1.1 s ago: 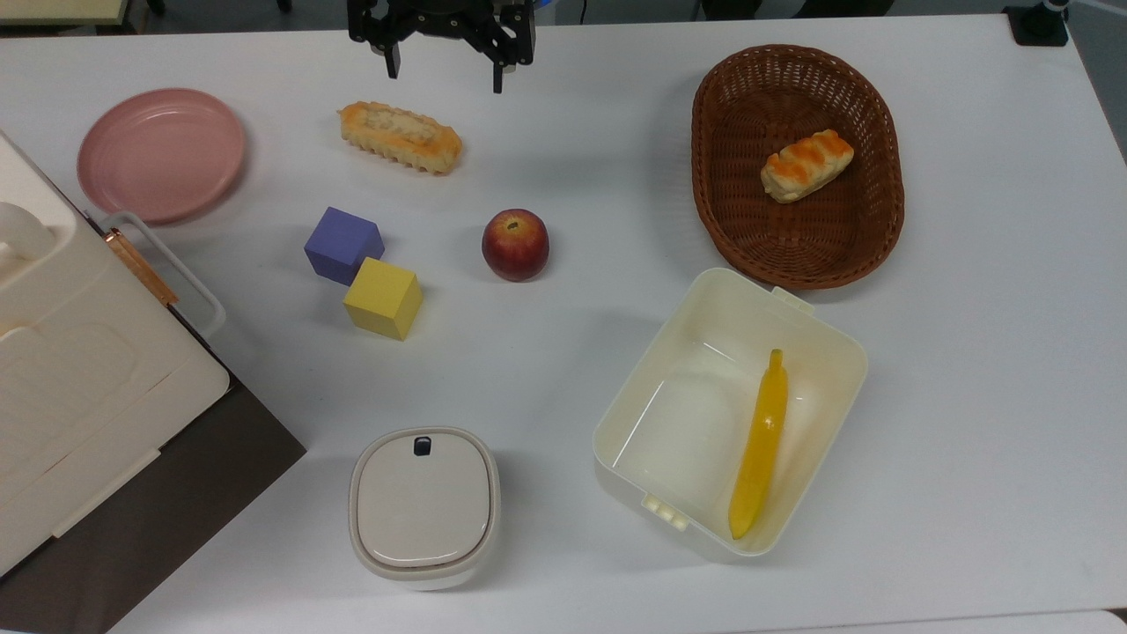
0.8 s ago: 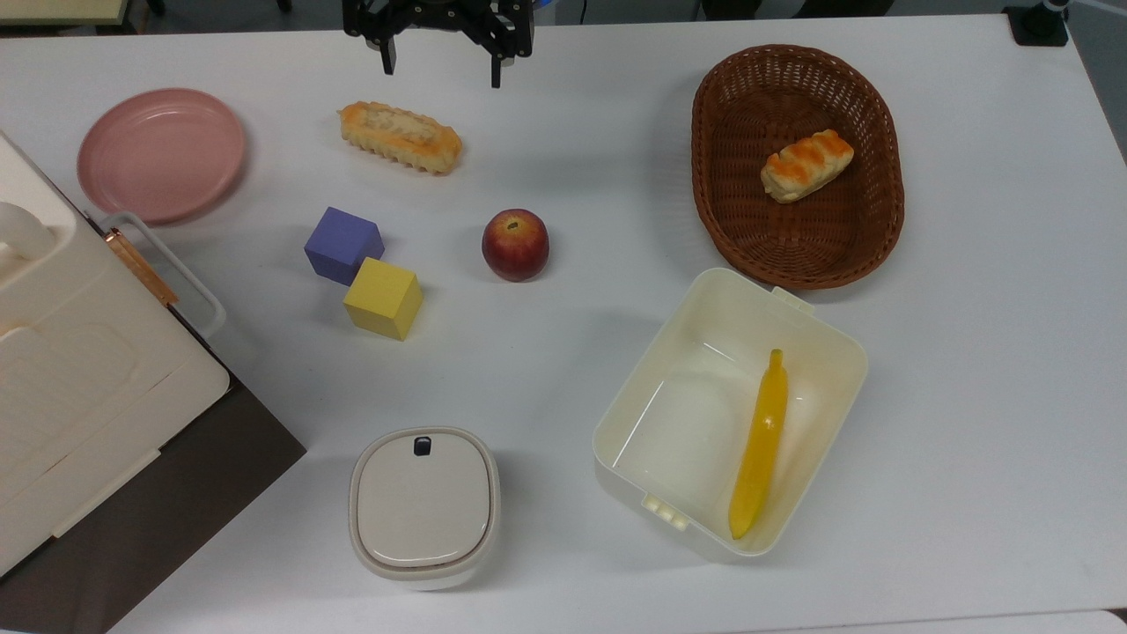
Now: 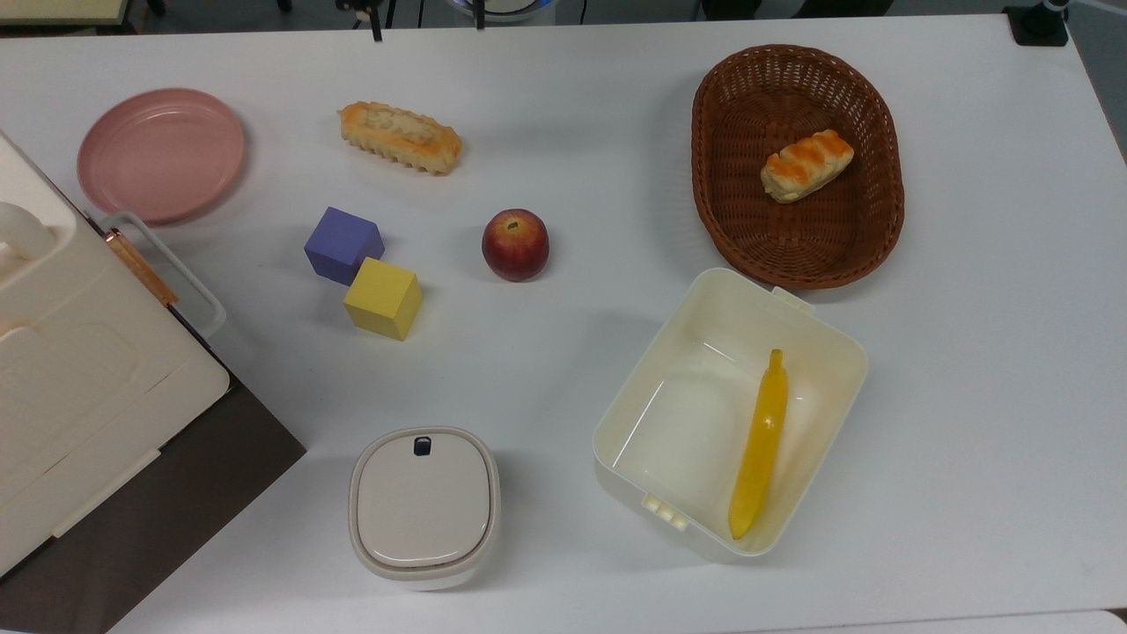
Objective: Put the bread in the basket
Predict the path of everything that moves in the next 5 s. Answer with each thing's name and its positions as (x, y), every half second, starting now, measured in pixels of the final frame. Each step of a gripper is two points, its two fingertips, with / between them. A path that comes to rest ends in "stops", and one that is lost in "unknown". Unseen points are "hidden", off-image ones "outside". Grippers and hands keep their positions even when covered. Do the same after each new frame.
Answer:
long ridged bread: (400, 137) (400, 137) (400, 137) (400, 137) (400, 137) (400, 138) (400, 139) (396, 146) (465, 154) (610, 137) (741, 109)
gripper: (380, 34)/(474, 24) (349, 15)/outside (343, 83)/(411, 49) (353, 136)/(411, 96) (355, 138)/(409, 95) (354, 148)/(401, 101) (358, 152)/(402, 105) (368, 147)/(389, 126) (430, 151)/(456, 132) (569, 132)/(597, 114) (722, 100)/(750, 83)

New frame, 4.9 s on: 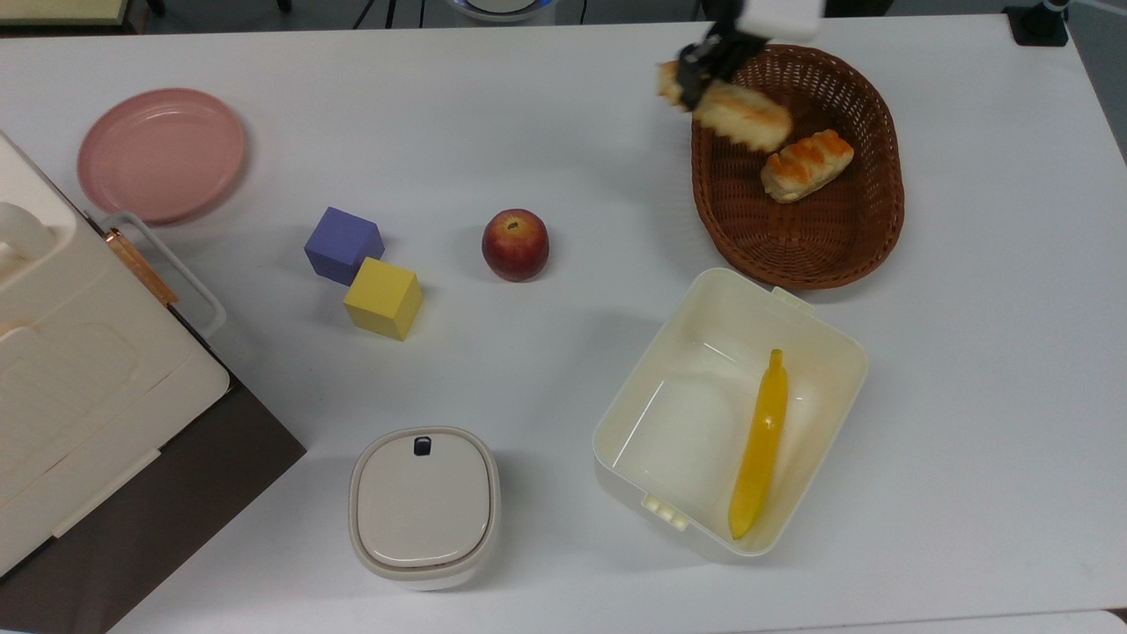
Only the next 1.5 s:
long ridged bread: (724, 106) (795, 126) (757, 204) (757, 204)
gripper: (695, 103)/(723, 85) (770, 113)/(815, 88) (754, 126)/(820, 100) (486, 120)/(579, 123)

